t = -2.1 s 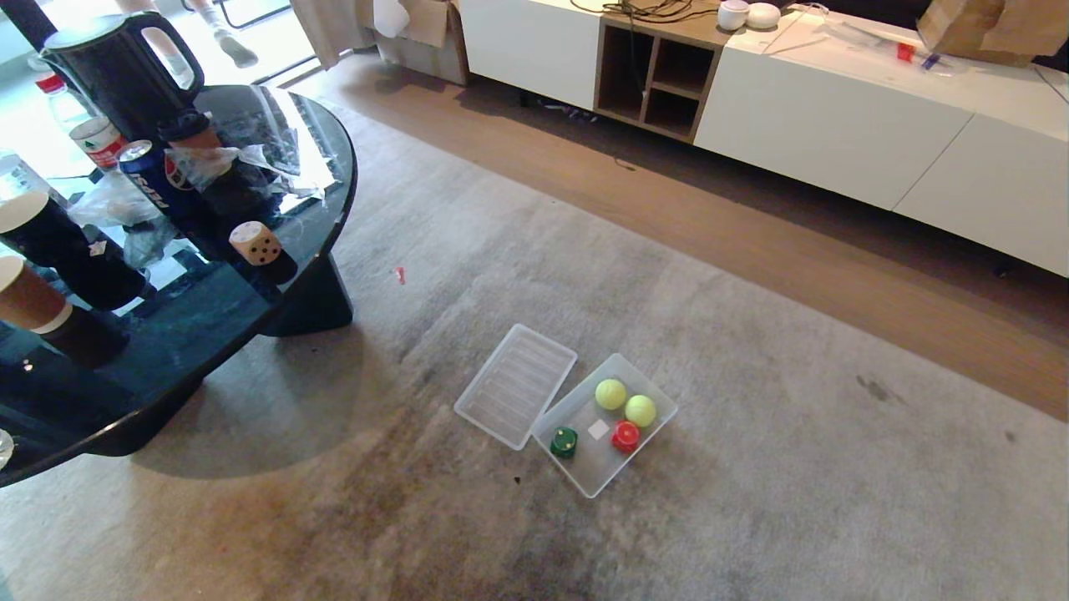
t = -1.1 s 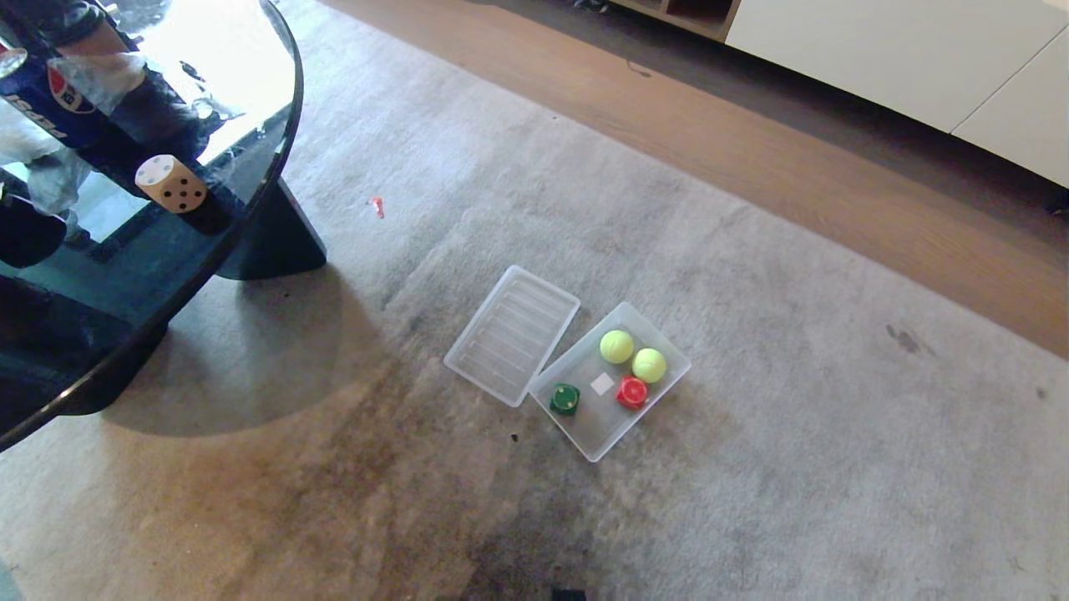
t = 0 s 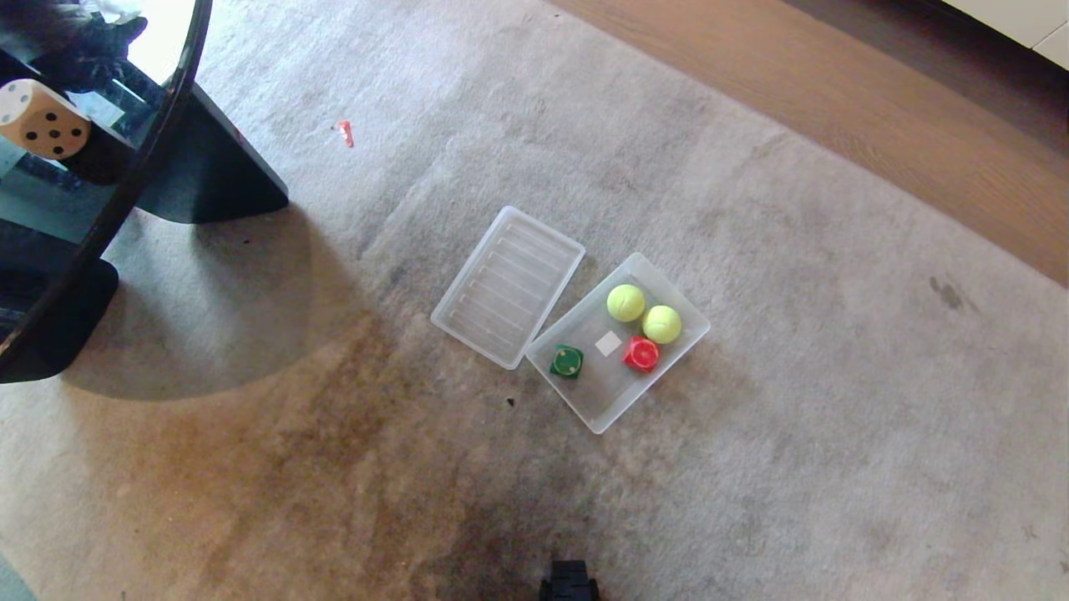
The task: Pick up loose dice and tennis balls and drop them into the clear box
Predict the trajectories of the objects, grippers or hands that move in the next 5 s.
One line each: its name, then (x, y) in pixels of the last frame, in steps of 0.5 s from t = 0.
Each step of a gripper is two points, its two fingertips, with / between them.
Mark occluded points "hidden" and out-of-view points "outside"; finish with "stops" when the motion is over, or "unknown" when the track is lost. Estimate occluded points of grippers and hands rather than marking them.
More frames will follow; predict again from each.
yellow die: hidden hidden hidden hidden hidden hidden hidden (1026, 431) (914, 368) (794, 300) (693, 255)
wooden die with black dots: (40, 120) (36, 118) (6, 100) hidden hidden hidden hidden hidden hidden hidden hidden
robot's right gripper: outside outside outside outside outside outside outside (1015, 437)/(1063, 443) (841, 299)/(873, 316) (735, 257)/(761, 275) (688, 244)/(711, 260)

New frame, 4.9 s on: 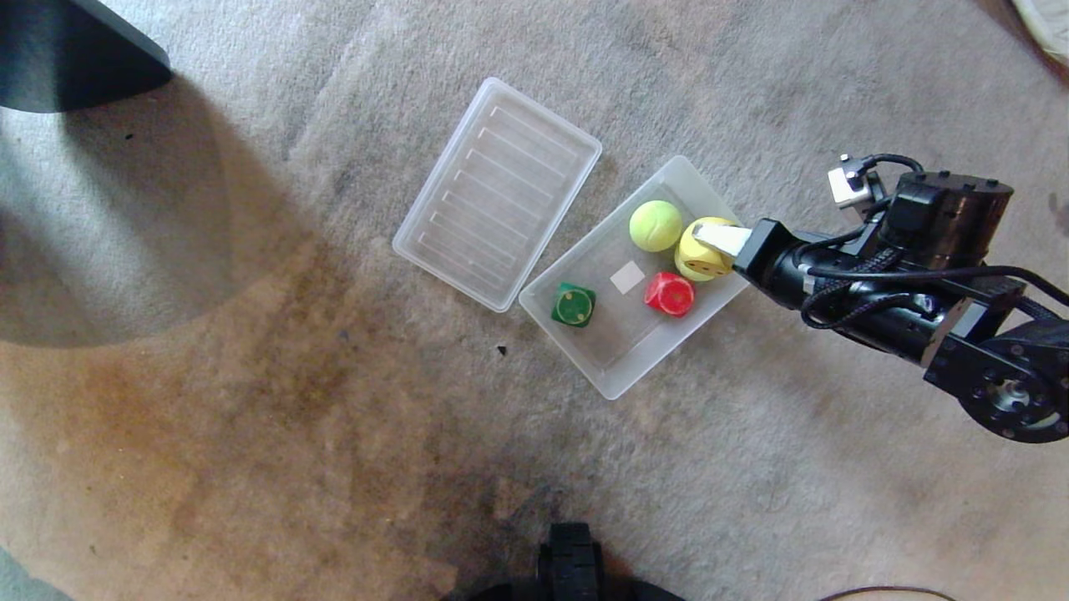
yellow die: (707, 250) (657, 267) (626, 274) stops
robot's right gripper: (700, 241)/(723, 257) (669, 245)/(704, 268) (691, 262)/(735, 285) (799, 379)/(862, 381) (950, 483)/(993, 480) (1036, 541)/(1038, 540) outside outside outside outside outside

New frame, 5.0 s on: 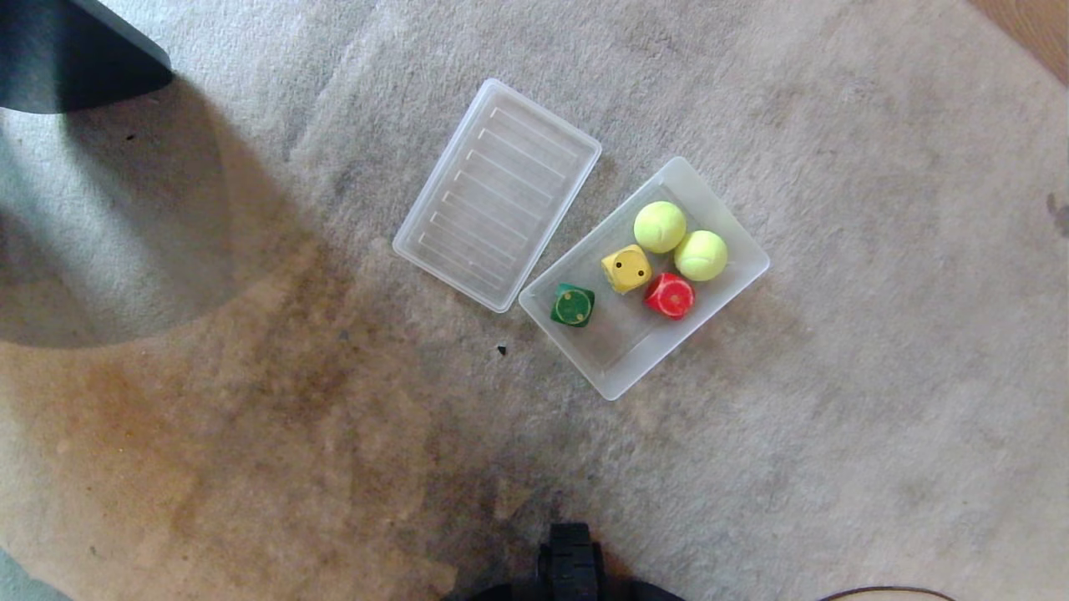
yellow die: (626, 269) (626, 269) (626, 270) (621, 284) (613, 305) (608, 325) (605, 347) (601, 369) (598, 391) (597, 413) (595, 435)
wooden die with black dots: hidden hidden hidden hidden hidden (9, 107) (89, 140) (155, 176) (207, 207) (245, 235) (276, 262)

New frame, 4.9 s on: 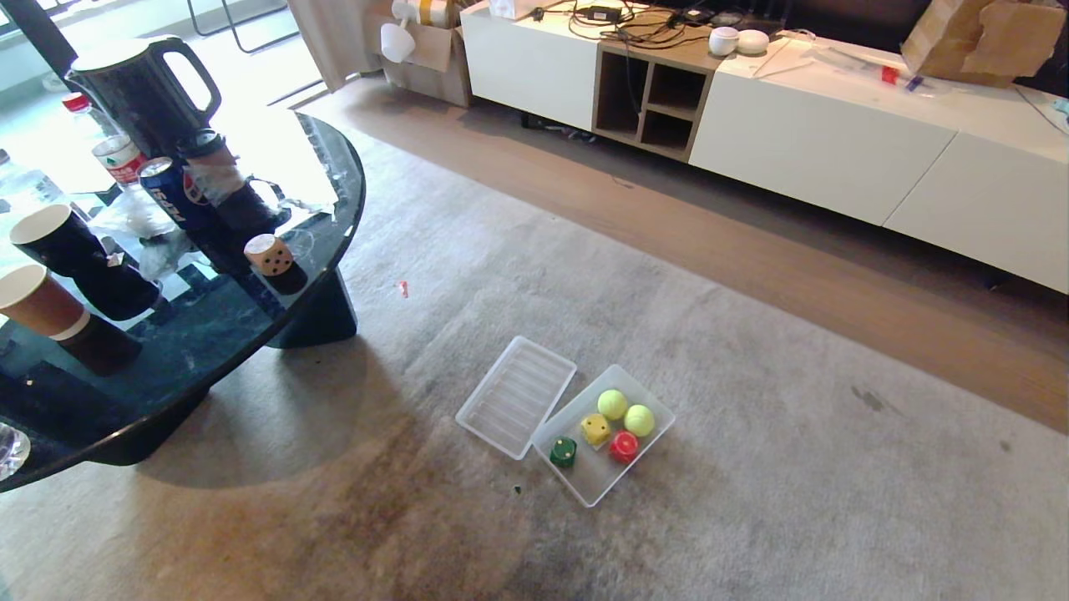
yellow die: (595, 429) (595, 453) (595, 477) (596, 492) (598, 499) hidden hidden hidden hidden hidden hidden
wooden die with black dots: (269, 255) (294, 280) (313, 306) (325, 319) (332, 324) (452, 312) (572, 300) (669, 291) (673, 291) stops

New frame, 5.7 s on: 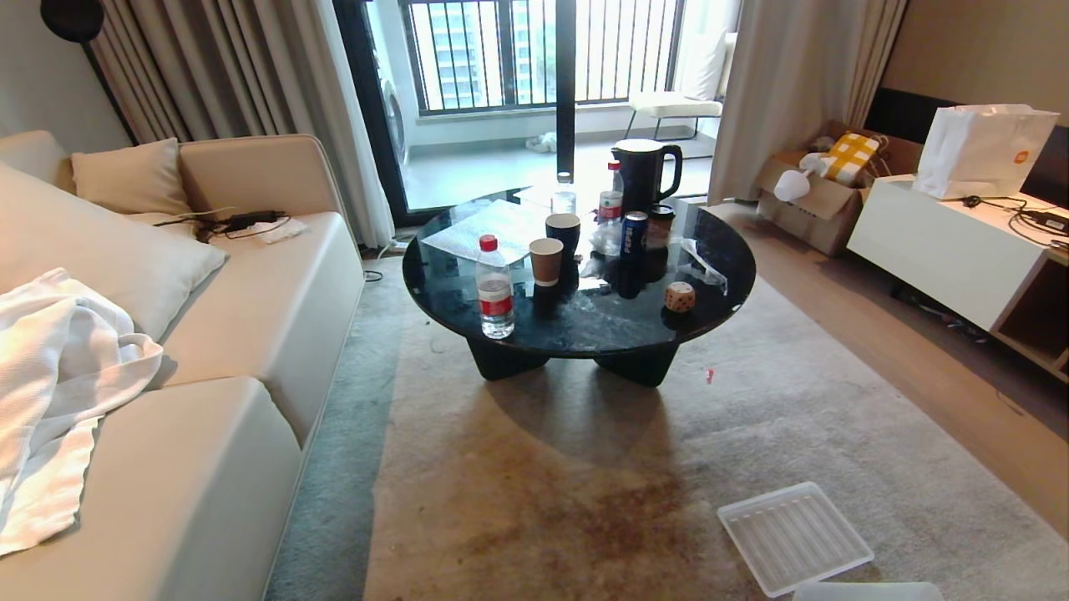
wooden die with black dots: (680, 297) (695, 326) (713, 360) (736, 402) (764, 453) (785, 492) (784, 491) (785, 491) (791, 490) (809, 486) (824, 486)

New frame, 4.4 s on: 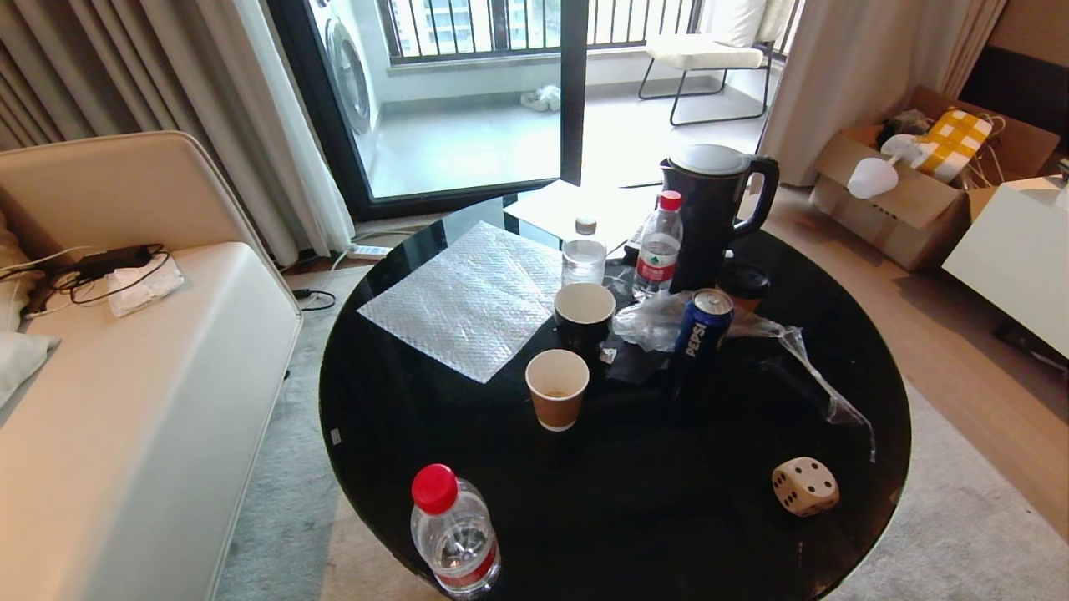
wooden die with black dots: (805, 486) (824, 486) (827, 486) (827, 486) (827, 486) (827, 486) (827, 486) (827, 486) (827, 486) (826, 485) (836, 480)
robot's right gripper: outside outside outside outside (978, 421)/(980, 421) (881, 461)/(910, 457) (844, 472)/(904, 456) (819, 488)/(884, 464) (802, 499)/(868, 472) (800, 492)/(848, 473) (807, 484)/(839, 471)

